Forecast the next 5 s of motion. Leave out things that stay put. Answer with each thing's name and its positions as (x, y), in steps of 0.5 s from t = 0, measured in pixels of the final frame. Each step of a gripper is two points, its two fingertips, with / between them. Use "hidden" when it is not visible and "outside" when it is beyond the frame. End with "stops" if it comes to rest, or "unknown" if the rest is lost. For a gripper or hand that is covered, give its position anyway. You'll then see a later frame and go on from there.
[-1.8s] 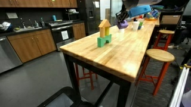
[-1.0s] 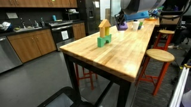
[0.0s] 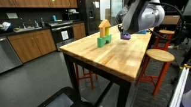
gripper: (124, 34)/(121, 34) (124, 35)/(122, 35) (122, 37)/(119, 37) (120, 39)/(118, 39) (122, 39)/(117, 39) (122, 39)/(117, 39) (120, 39)/(118, 39) (122, 39)/(116, 39) (122, 39)/(116, 39) (124, 39)/(114, 39) (124, 40)/(113, 39)

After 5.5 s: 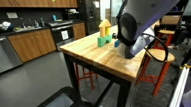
gripper: (125, 40)/(115, 39) (128, 40)/(117, 39) (127, 39)/(117, 39) (128, 37)/(117, 36) (130, 30)/(119, 29) (131, 24)/(120, 22) (134, 16)/(123, 14) (142, 12)/(130, 10) (147, 11)/(135, 9) (143, 14)/(132, 11) (134, 19)/(124, 14)

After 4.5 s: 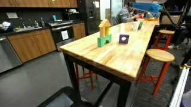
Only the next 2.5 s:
gripper: (143, 14)/(132, 11) (134, 20)/(124, 14) (129, 27)/(120, 21) (126, 31)/(117, 25) (124, 19)/(117, 11) (128, 12)/(121, 3)

